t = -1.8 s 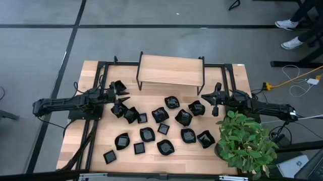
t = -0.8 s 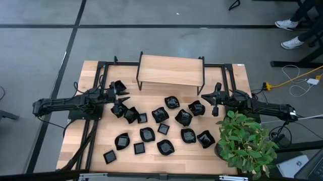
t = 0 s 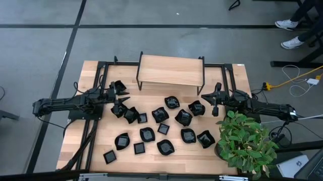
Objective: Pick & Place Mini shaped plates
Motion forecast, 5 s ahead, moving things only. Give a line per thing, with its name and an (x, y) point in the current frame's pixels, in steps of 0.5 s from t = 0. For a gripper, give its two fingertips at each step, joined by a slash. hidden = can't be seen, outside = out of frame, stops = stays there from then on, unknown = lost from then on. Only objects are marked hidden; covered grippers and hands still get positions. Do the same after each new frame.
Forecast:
robot's right gripper: (201, 97)/(201, 96) (201, 98)/(201, 97) (204, 95)/(204, 94) (198, 96)/(198, 94) (197, 95)/(197, 93) (195, 95)/(195, 90) (195, 98)/(195, 93) (198, 109)/(197, 103) (200, 119)/(199, 113) (198, 122)/(197, 117) (197, 119)/(196, 114)

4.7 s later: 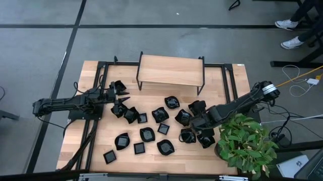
black leaf-shaped mini plate: (197, 109) hidden hidden hidden hidden hidden (194, 107) (193, 105) (190, 102) (185, 99) (182, 95)
robot's right gripper: (197, 121)/(196, 116) (197, 118)/(196, 113) (197, 118)/(196, 113) (197, 118)/(196, 113) (197, 114)/(197, 113) (199, 112)/(199, 112) (200, 110)/(200, 110) (195, 108)/(195, 108) (192, 106)/(192, 106) (187, 102)/(187, 102) (186, 99)/(186, 98)

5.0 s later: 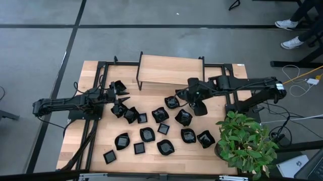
black leaf-shaped mini plate: (182, 95) (183, 89) (187, 80) (190, 71) (192, 68) stops
robot's right gripper: (186, 99)/(186, 98) (185, 93)/(185, 93) (189, 77)/(189, 77) (189, 74)/(189, 74) (190, 74)/(190, 73) (184, 78)/(185, 73) (177, 96)/(176, 89) (178, 109)/(176, 102) (178, 112)/(176, 106) (186, 113)/(185, 107) (191, 110)/(192, 104)

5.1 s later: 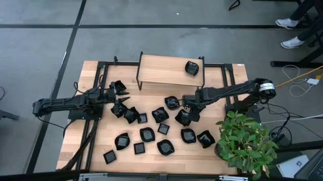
black wavy square mini plate: (197, 105) (196, 105) (195, 104) (192, 103) (188, 102) (186, 100) (183, 100) (180, 99) (169, 93) (169, 79) (170, 71)
robot's right gripper: (191, 110)/(193, 105) (191, 111)/(192, 106) (190, 110)/(192, 106) (191, 108)/(191, 108) (191, 107)/(191, 107) (189, 107)/(189, 107) (185, 106)/(185, 106) (178, 105)/(178, 105) (166, 97)/(166, 96) (166, 84)/(166, 83) (167, 74)/(167, 74)

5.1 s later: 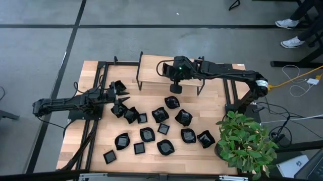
robot's right gripper: (167, 75)/(167, 75) (167, 75)/(167, 75) (172, 71)/(172, 70) (171, 75)/(172, 71) (172, 85)/(173, 79) (172, 103)/(170, 98) (173, 111)/(171, 105) (173, 113)/(171, 108) (173, 110)/(171, 104) (171, 108)/(169, 103) (173, 110)/(172, 105)

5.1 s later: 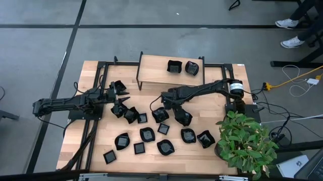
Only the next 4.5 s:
black leaf-shaped mini plate: (172, 103) (172, 103) (171, 102) (172, 99) (175, 95) (181, 85) (187, 75) (190, 67) stops
robot's right gripper: (174, 107)/(172, 102) (173, 105)/(173, 105) (174, 106)/(174, 106) (175, 107)/(175, 107) (176, 101)/(176, 101) (178, 93)/(178, 93) (181, 81)/(181, 81) (186, 71)/(186, 71) (190, 68)/(190, 68) (192, 72)/(192, 72)

